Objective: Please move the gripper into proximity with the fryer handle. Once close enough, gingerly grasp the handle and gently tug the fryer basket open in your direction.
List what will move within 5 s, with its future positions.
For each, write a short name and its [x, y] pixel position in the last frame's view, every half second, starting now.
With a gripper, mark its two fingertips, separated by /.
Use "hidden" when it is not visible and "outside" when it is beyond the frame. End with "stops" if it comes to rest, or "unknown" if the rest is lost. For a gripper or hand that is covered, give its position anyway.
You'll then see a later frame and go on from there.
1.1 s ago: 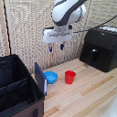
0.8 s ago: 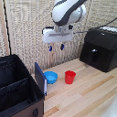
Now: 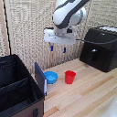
gripper: [64, 51]/[53, 50] [66, 53]/[56, 51] [68, 54]/[60, 51] [72, 54]/[64, 51] [77, 50]/[69, 48] [84, 50]/[76, 48] [91, 52]/[83, 50] [96, 53]/[88, 51] [97, 54]/[89, 51] [97, 56]/[91, 54] [96, 56]/[92, 55]

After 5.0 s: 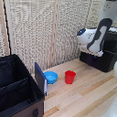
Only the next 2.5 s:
black air fryer basket: [100, 55] [98, 56] [96, 57] [94, 58] [91, 59] [88, 61]
gripper: [96, 56]/[92, 55] [94, 58]/[90, 57] [91, 59]/[88, 58] [88, 61]/[85, 59] [83, 63]/[79, 61] [78, 64]/[74, 63]

